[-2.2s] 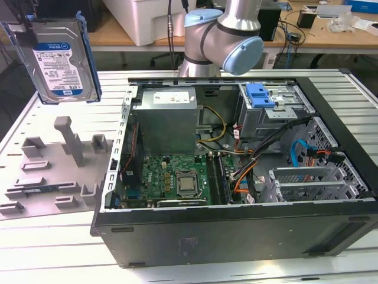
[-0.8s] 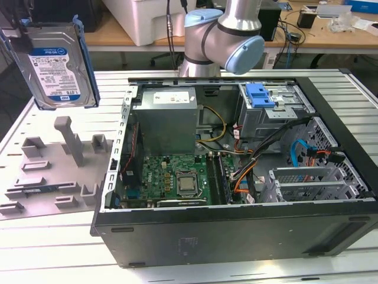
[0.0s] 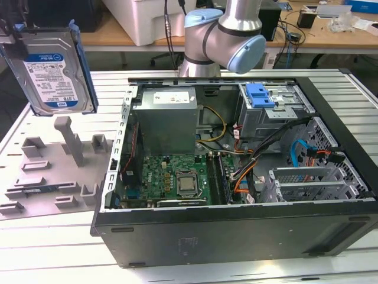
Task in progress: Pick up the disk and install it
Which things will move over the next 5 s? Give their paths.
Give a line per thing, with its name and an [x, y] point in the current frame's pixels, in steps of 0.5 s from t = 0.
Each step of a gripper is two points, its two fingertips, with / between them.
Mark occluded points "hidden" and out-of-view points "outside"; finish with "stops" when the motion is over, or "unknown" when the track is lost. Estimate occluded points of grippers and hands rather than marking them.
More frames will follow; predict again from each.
hard disk in blue caddy: [50, 73] [56, 74] [64, 74] [74, 76] [85, 77] [96, 78] [108, 80] [118, 81] [129, 82] [141, 82] [154, 84]
gripper: [25, 49]/[19, 58] [32, 50]/[27, 58] [41, 51]/[36, 59] [51, 52]/[46, 61] [63, 53]/[59, 62] [77, 55]/[74, 64] [87, 56]/[84, 65] [98, 57]/[97, 66] [109, 58]/[108, 67] [122, 59]/[122, 69] [137, 60]/[137, 70]

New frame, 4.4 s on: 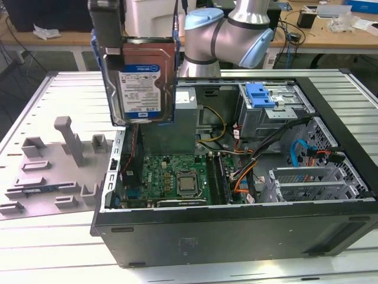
hard disk in blue caddy: [139, 82] [151, 83] [166, 84] [183, 86] [187, 87] [189, 89] [190, 90] [192, 92] [195, 92] [197, 92] [198, 93]
gripper: [119, 59]/[118, 68] [135, 60]/[135, 70] [151, 60]/[152, 70] [163, 61]/[165, 71] [167, 61]/[169, 71] [167, 61]/[169, 71] [167, 66]/[169, 76] [172, 68]/[174, 79] [176, 69]/[178, 80] stops

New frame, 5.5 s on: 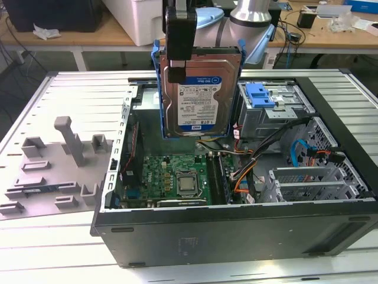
hard disk in blue caddy: [198, 93] [199, 94] [200, 95] [200, 94] [200, 95] [201, 100] [215, 105] [231, 107] [247, 108] [264, 111] [282, 113]
gripper: [178, 70]/[179, 81] [178, 70]/[179, 81] [179, 71]/[180, 81] [179, 70]/[180, 81] [179, 71]/[180, 82] [179, 76]/[180, 88] [190, 80]/[191, 93] [209, 82]/[211, 94] [227, 82]/[231, 95] [241, 83]/[245, 95] [257, 86]/[263, 99]

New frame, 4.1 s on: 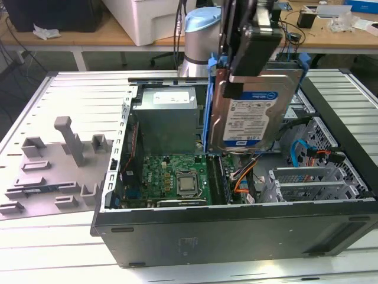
hard disk in blue caddy: [250, 108] [268, 111] [286, 114] [303, 117] [317, 119] [322, 121] [329, 123] [337, 123] [340, 122] stops
gripper: [230, 82]/[234, 95] [245, 83]/[250, 95] [259, 88]/[265, 101] [284, 90]/[292, 103] [297, 91]/[305, 105] [299, 95]/[308, 109] [313, 95]/[323, 108] [321, 95]/[331, 108] stops

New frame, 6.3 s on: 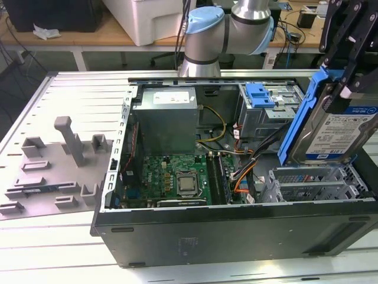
hard disk in blue caddy: [341, 122] [341, 123] [340, 124] [339, 125] [338, 127] [338, 128] [337, 129] [337, 130] [337, 131] stops
gripper: [323, 94]/[332, 107] [322, 94]/[331, 107] [321, 96]/[331, 110] [320, 99]/[330, 112] [320, 100]/[329, 113] [319, 101]/[329, 114] [319, 102]/[329, 116] [319, 103]/[329, 116] [319, 105]/[329, 118] stops

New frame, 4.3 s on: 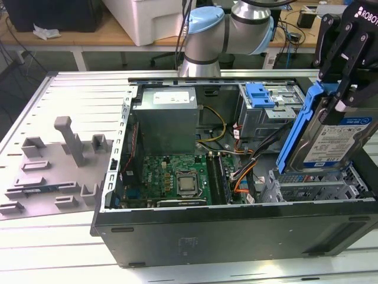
hard disk in blue caddy: [337, 131] [336, 133] [336, 133] [335, 134] [335, 135] [334, 136] [334, 137] [333, 137] [333, 138] stops
gripper: [318, 106]/[328, 119] [318, 107]/[328, 120] [318, 107]/[328, 121] [318, 108]/[328, 121] [317, 109]/[327, 122] [316, 110]/[327, 124] [316, 111]/[326, 125] [316, 112]/[326, 125] stops

